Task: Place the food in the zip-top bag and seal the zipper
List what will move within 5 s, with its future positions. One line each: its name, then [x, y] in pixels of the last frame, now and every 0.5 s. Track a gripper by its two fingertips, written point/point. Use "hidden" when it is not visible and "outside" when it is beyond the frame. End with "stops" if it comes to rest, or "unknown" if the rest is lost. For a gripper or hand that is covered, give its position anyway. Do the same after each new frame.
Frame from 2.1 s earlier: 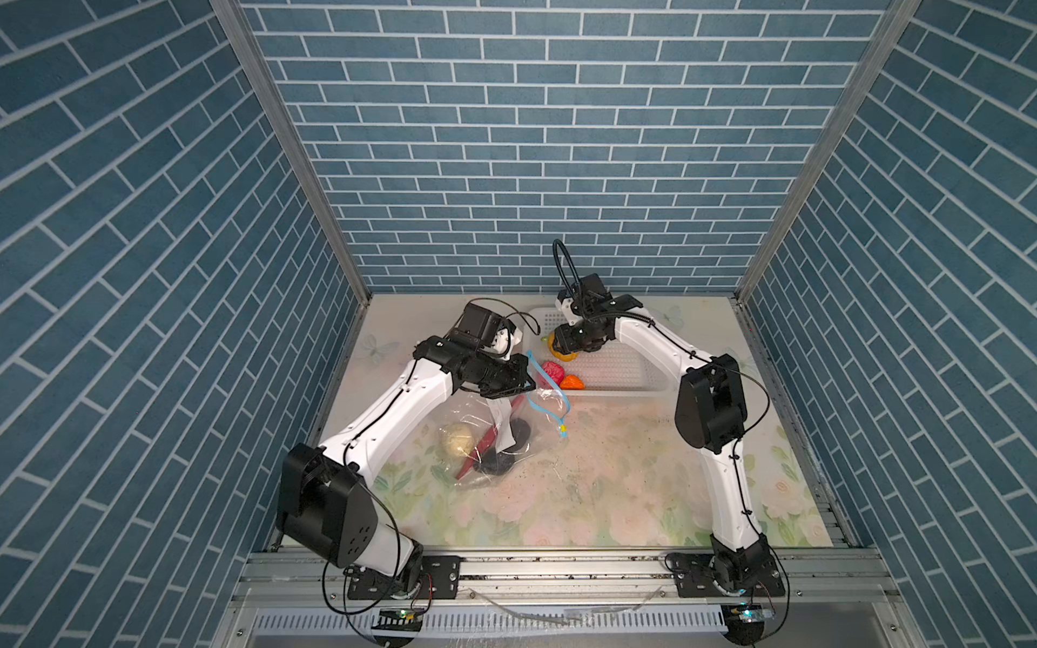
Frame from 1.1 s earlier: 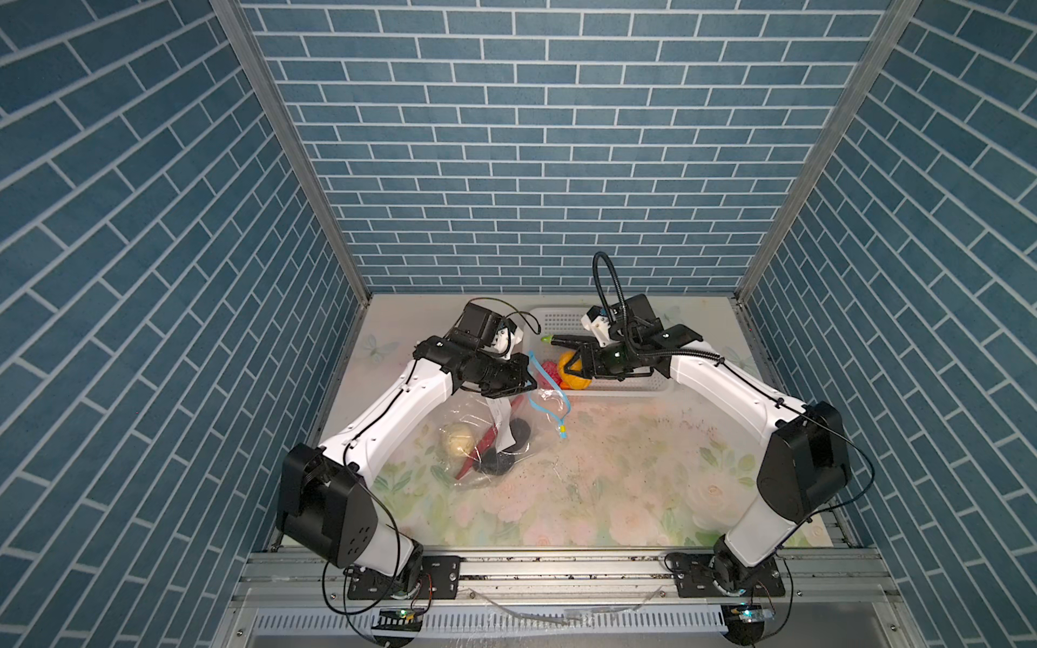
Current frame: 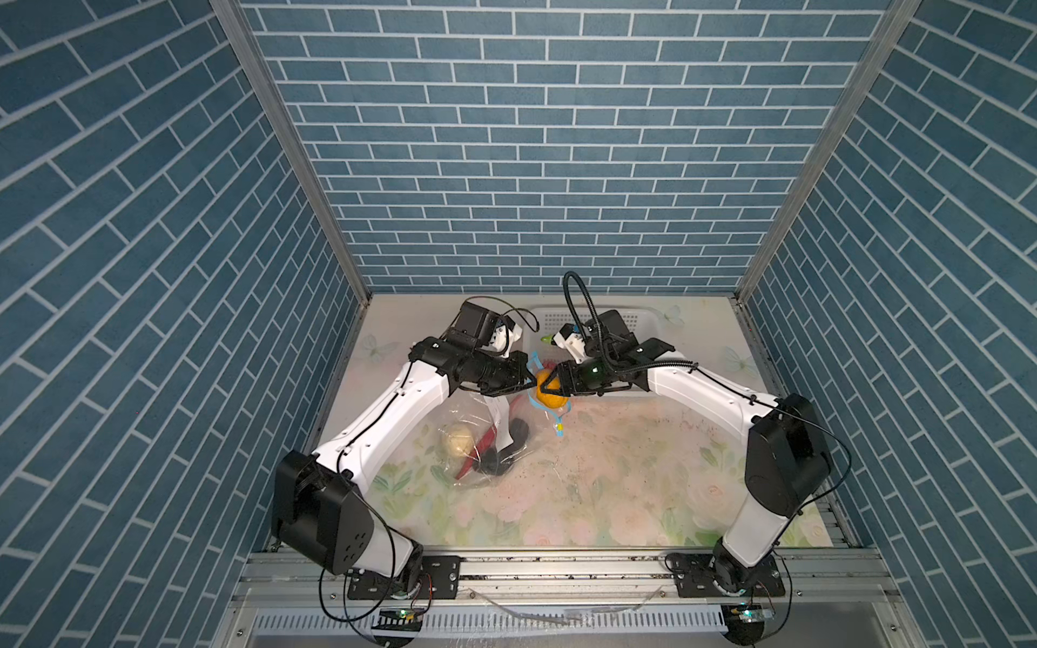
yellow-orange toy fruit: [551, 389] [553, 395] [553, 397] [553, 397] [550, 399] [546, 405] [538, 413] [535, 416] [532, 412] stops
robot's right gripper: [542, 389]/[556, 389] [538, 399]/[554, 398] [537, 401]/[555, 400] [537, 401]/[555, 401] [537, 401]/[555, 401] [536, 402]/[555, 401] [536, 402]/[555, 401] [540, 401]/[560, 400] [565, 372]/[587, 369] [557, 395]/[578, 396] [553, 390]/[560, 391]

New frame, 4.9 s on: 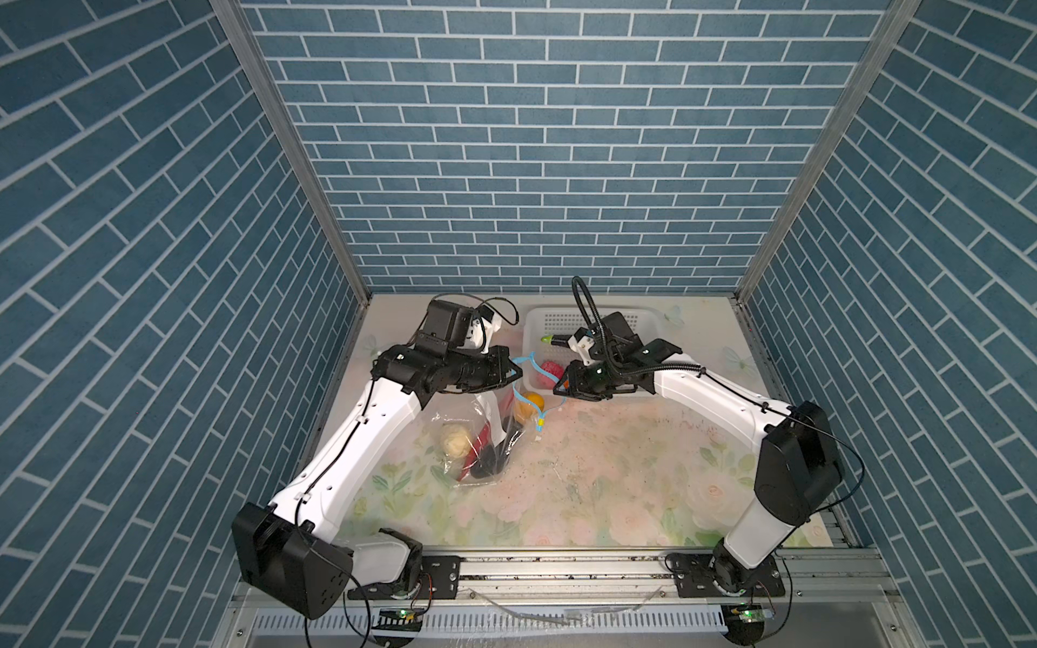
clear zip-top bag with blue zipper: [493, 421] [491, 418] [501, 404] [504, 387] [503, 377] [480, 380] [475, 391] [476, 401] stops
yellow-orange toy fruit: [528, 407] [525, 407] [520, 405] [513, 418] [511, 421] [478, 425] [482, 427] [495, 428] stops
red chili pepper: [481, 441] [481, 438] [499, 410] [508, 389] [515, 376] [491, 383] [479, 393] [477, 399] stops
beige potato: [457, 441] [457, 441] [475, 426] [494, 410] [503, 398] [472, 398] [453, 408] [444, 416] stops
black rounded toy food: [494, 450] [493, 452] [499, 447] [505, 439] [511, 428] [480, 434] [472, 441] stops
robot's left gripper: [521, 373]/[521, 373] [517, 372]/[517, 372] [504, 361]/[504, 361] [491, 354]/[491, 354] [475, 350]/[475, 349] [457, 350]/[457, 350] [462, 358]/[462, 358] [476, 359]/[476, 359] stops
robot's right gripper: [554, 391]/[564, 394] [553, 391]/[554, 392] [540, 369]/[541, 369] [530, 353]/[531, 354] [527, 347]/[528, 347] [503, 359]/[504, 359] [503, 372]/[507, 372] [506, 357]/[525, 357] [525, 339]/[560, 325] [565, 331]/[595, 319] [553, 367]/[574, 358]

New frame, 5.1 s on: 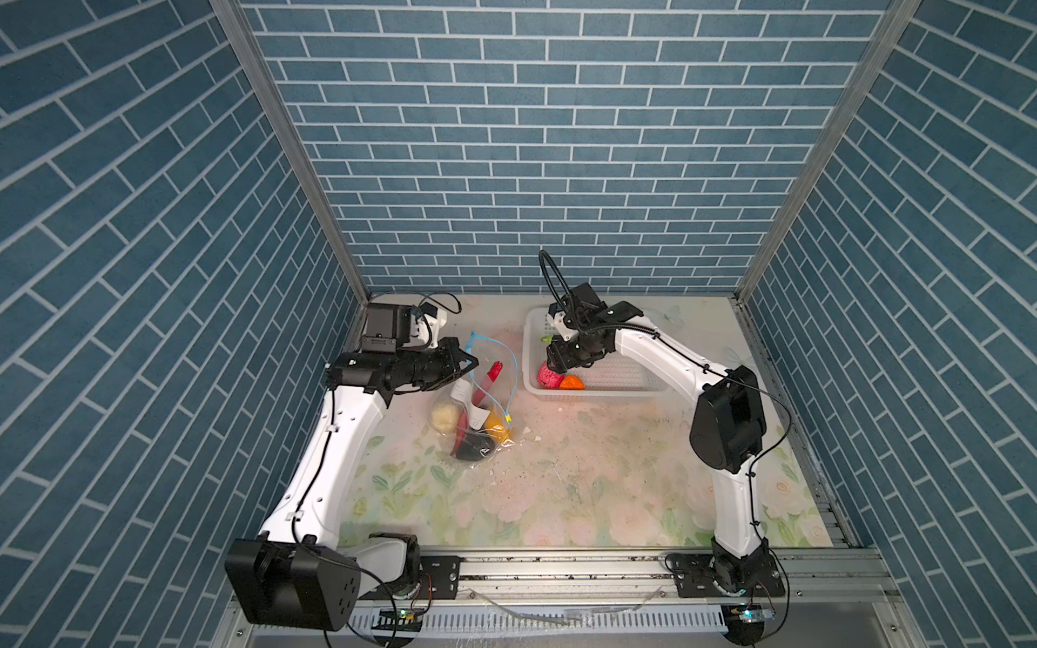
pink-red round toy fruit: [551, 374] [551, 374] [551, 374] [552, 373] [553, 372] [556, 359] [559, 350] [551, 351] [527, 366] [519, 373] [520, 377]
robot's left gripper: [478, 362]/[478, 362] [478, 363]/[478, 363] [480, 364]/[480, 364] [481, 364]/[481, 364] [484, 364]/[484, 364] [487, 364]/[487, 364] [489, 364]/[489, 364] [496, 359]/[496, 359] stops
robot's right gripper: [549, 366]/[572, 357] [541, 380]/[566, 370] [540, 383]/[566, 373] [545, 382]/[565, 373] [546, 381]/[565, 373] [548, 364]/[568, 356] [557, 359]/[577, 350] [550, 360]/[567, 347] [527, 382]/[539, 365] [520, 389]/[531, 371] [521, 394]/[532, 376]

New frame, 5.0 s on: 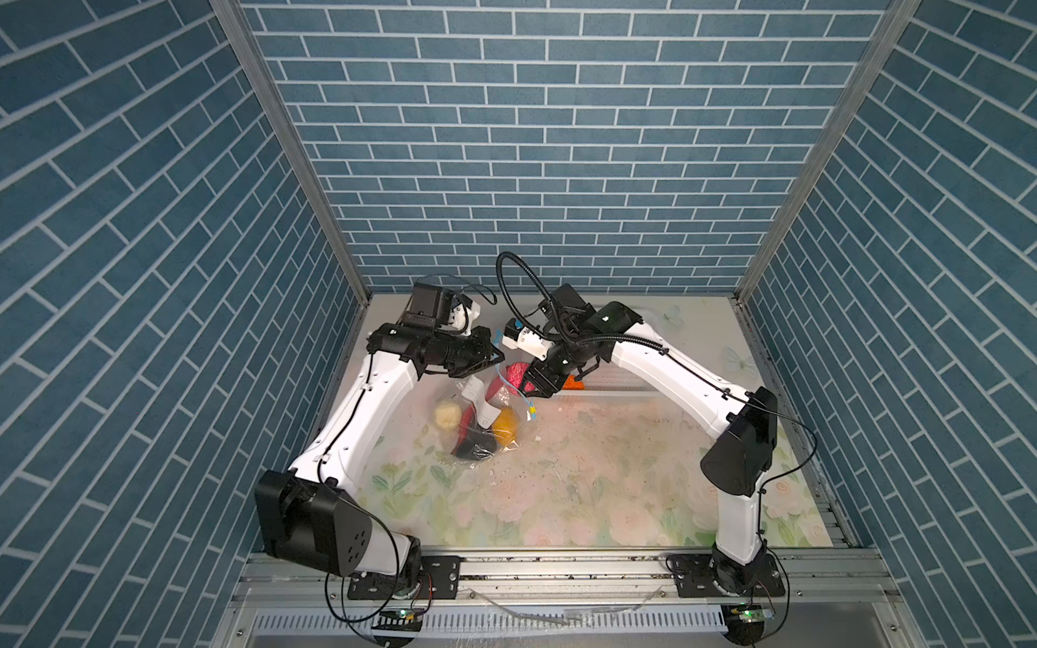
robot's right gripper: [521, 394]/[532, 376] [522, 394]/[536, 373] [523, 395]/[538, 371] [527, 385]/[543, 361] [558, 349]/[581, 333] [566, 365]/[592, 357] [564, 382]/[593, 375] [562, 390]/[590, 384] stops

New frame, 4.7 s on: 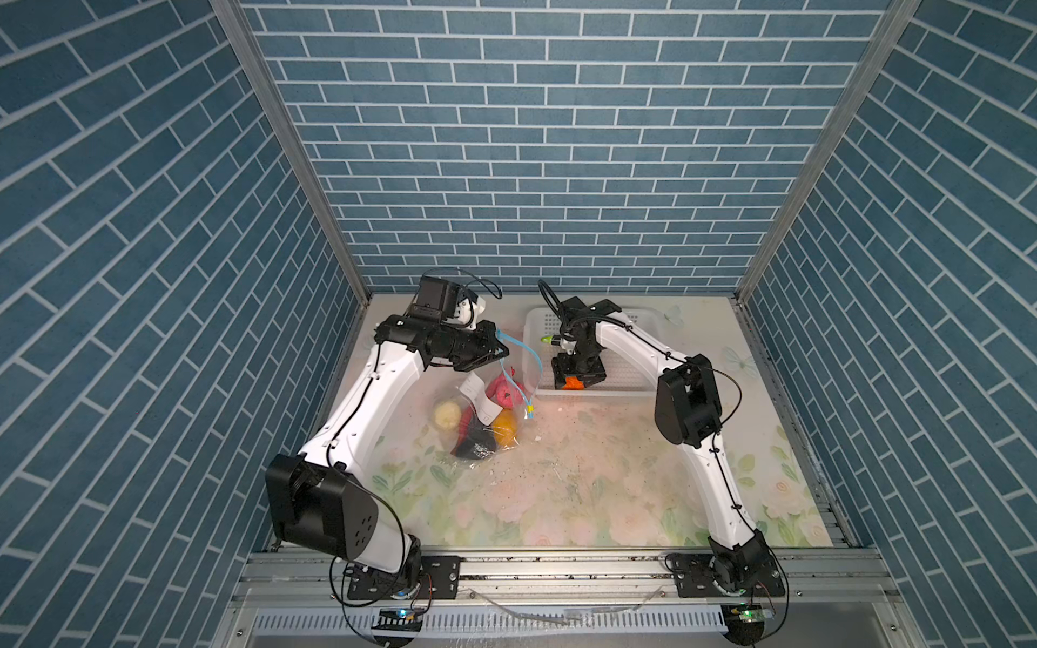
small orange toy fruit: [572, 382] [575, 382] [575, 381] [577, 360] [574, 348] [547, 352] [536, 355] [529, 360] [530, 369] [530, 383] [528, 397]
robot's right gripper: [557, 388]/[584, 385] [560, 389]/[582, 388] [561, 386]/[580, 385] [563, 359]/[582, 358] [569, 350]/[587, 347] [540, 362]/[554, 351] [529, 359]/[542, 346] [523, 369]/[536, 357] [525, 380]/[538, 368] stops

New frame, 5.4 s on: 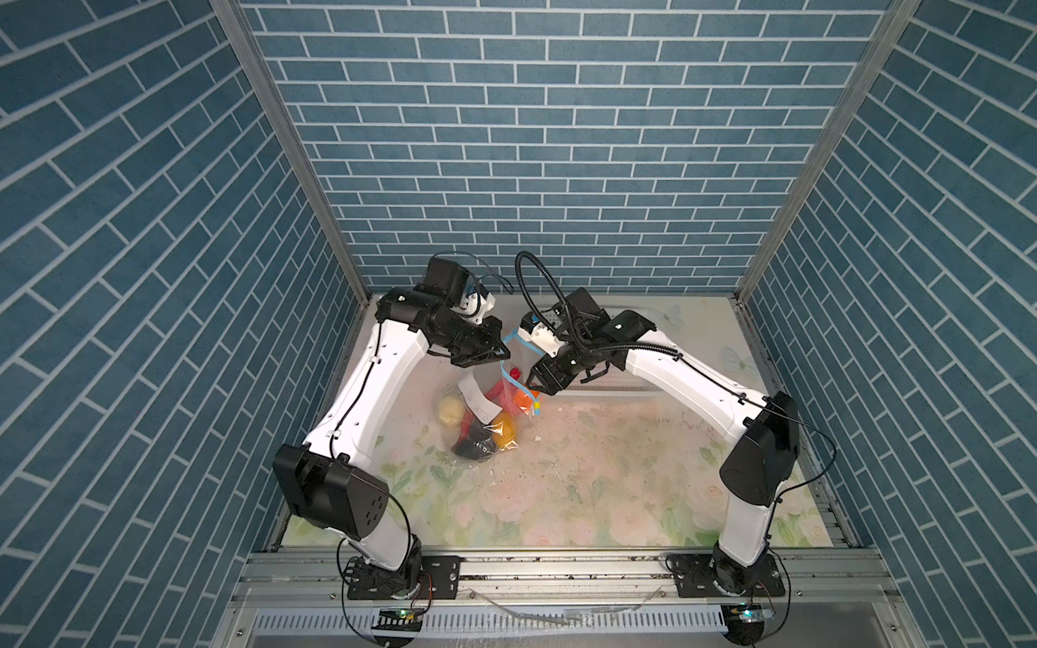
dark eggplant with green stem: hidden hidden [575, 342] [575, 342] [575, 342] [575, 342] [575, 342] [574, 342] [574, 342] [578, 340] [590, 322]
robot's right gripper: [528, 386]/[544, 369] [533, 375]/[548, 356] [572, 345]/[586, 329] [586, 357]/[598, 342] [590, 361]/[598, 345] [592, 358]/[600, 339] [585, 349]/[594, 331] [584, 355]/[591, 342] [583, 356]/[588, 345] [587, 352]/[592, 341] [601, 335]/[606, 322]

